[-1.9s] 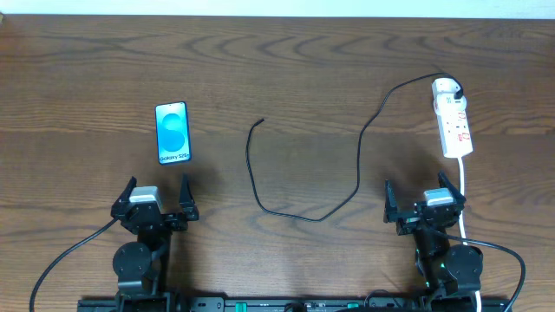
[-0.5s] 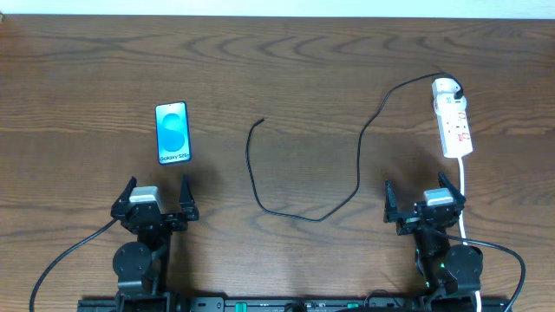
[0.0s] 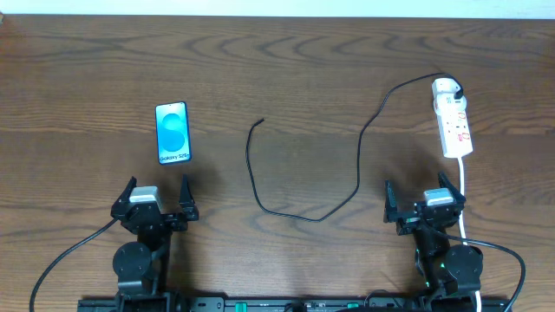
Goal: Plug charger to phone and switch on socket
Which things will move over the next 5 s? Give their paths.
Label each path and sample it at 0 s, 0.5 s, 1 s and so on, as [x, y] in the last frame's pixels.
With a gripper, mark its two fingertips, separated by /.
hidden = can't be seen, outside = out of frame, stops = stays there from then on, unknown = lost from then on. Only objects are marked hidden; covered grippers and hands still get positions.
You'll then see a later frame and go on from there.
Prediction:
robot's left gripper: [137, 180]/[184, 176] [137, 180]/[184, 176] [137, 180]/[184, 176] [137, 180]/[184, 176] [137, 180]/[184, 176] [137, 180]/[184, 176] [136, 180]/[183, 176] [136, 180]/[183, 175] [139, 182]/[185, 177] [131, 156]/[179, 151] [120, 107]/[172, 104]

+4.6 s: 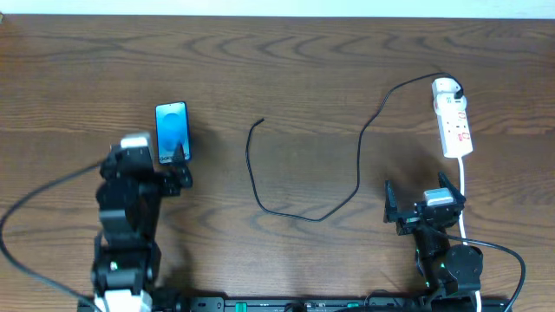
robot's left gripper: [130, 148]/[179, 144] [121, 103]/[173, 100] [125, 78]/[175, 73] [141, 96]/[186, 90] [148, 119]/[188, 114] [152, 122]/[191, 118] [152, 128]/[190, 123] [156, 135]/[193, 127] [158, 137]/[193, 129] stops

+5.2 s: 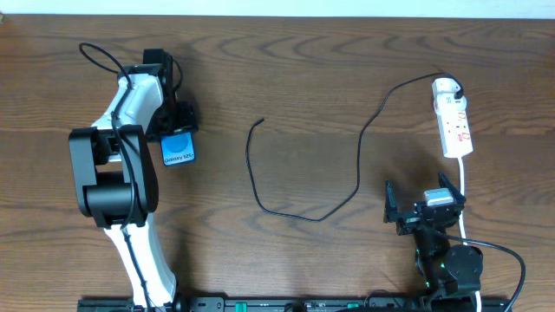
blue-screen Galaxy phone: [175, 134] [183, 134] [192, 133] [201, 130] [208, 128] [223, 119] [235, 112] [238, 108] stops
robot's left gripper: [162, 139]/[190, 133] [160, 137]/[188, 128] [183, 140]/[206, 122] [195, 140]/[214, 118] [200, 139]/[216, 114] [225, 132]/[234, 102] [237, 125]/[241, 93] [239, 124]/[242, 91] stops
robot's right gripper: [389, 180]/[438, 172] [389, 180]/[438, 172] [389, 180]/[438, 172] [389, 180]/[438, 172] [389, 180]/[438, 172] [385, 180]/[433, 170] [382, 178]/[428, 169] [370, 145]/[414, 134] [350, 136]/[387, 130] [340, 124]/[373, 124] [321, 121]/[351, 126]

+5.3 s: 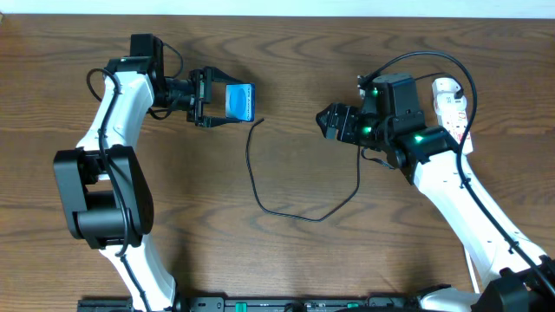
blue-screen Galaxy phone: [238, 102] [238, 102] [238, 102] [237, 103] [236, 103] [236, 104] [221, 103] [176, 120] [166, 123] [176, 122] [187, 122]
robot's left gripper: [238, 116]/[240, 84] [238, 116]/[240, 84] [238, 116]/[240, 84] [237, 117]/[239, 85] [236, 117]/[239, 85] [236, 117]/[239, 85] [219, 114]/[226, 85] [174, 133]/[183, 105] [165, 137]/[173, 108] [166, 136]/[174, 108] [186, 136]/[192, 106]
robot's right gripper: [318, 117]/[349, 124] [317, 120]/[349, 129] [317, 128]/[352, 139] [318, 129]/[352, 140] [318, 132]/[349, 141] [318, 134]/[348, 143] [318, 135]/[346, 143] [307, 119]/[335, 124] [283, 104]/[309, 107] [258, 107]/[286, 115] [228, 109]/[251, 110]

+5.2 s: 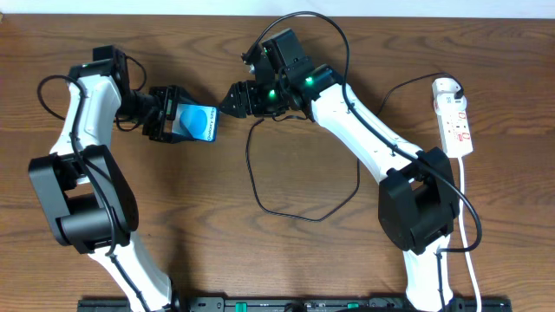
blue-screen Galaxy phone: [191, 121] [201, 122] [215, 124] [220, 121] [230, 93] [239, 66] [241, 52] [231, 57] [225, 56] [225, 55] [214, 58]
robot's left gripper: [192, 136]/[198, 106] [205, 136]/[210, 107] [219, 138]/[225, 109] [221, 135]/[226, 109] [227, 110]/[233, 84] [233, 88]/[237, 63] [234, 80]/[235, 52] [231, 64]/[229, 43] [226, 55]/[225, 41] [224, 48]/[224, 45] [221, 48]/[220, 46]
robot's right gripper: [222, 109]/[244, 110] [215, 123]/[237, 123] [222, 127]/[230, 127] [230, 125]/[230, 125] [275, 70]/[275, 70] [267, 51]/[267, 51] [248, 55]/[248, 55] [241, 58]/[241, 58] [229, 59]/[229, 59] [229, 58]/[229, 58] [221, 50]/[227, 68]

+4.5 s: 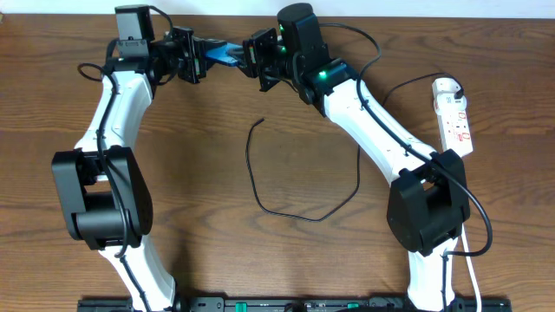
blue-screen Galaxy phone: [225, 55] [214, 58] [204, 61] [195, 64] [182, 62] [181, 63] [182, 64] [184, 65] [184, 67] [184, 68] [192, 69]
robot's left gripper: [224, 48]/[224, 45] [221, 48]/[220, 46] [203, 48]/[203, 47] [200, 48]/[200, 47] [184, 48]/[185, 47] [183, 48]/[184, 47] [184, 50]/[184, 49] [184, 52]/[185, 51] [192, 52]/[192, 51] [194, 52]/[193, 51] [206, 53]/[205, 52]
robot's right gripper: [229, 58]/[229, 58] [221, 50]/[227, 68] [264, 54]/[286, 69] [255, 98]/[277, 105] [253, 116]/[267, 123] [248, 123]/[259, 129] [252, 122]/[260, 127] [258, 124]/[258, 124] [254, 125]/[254, 125] [219, 141]/[219, 141] [212, 129]/[212, 129]

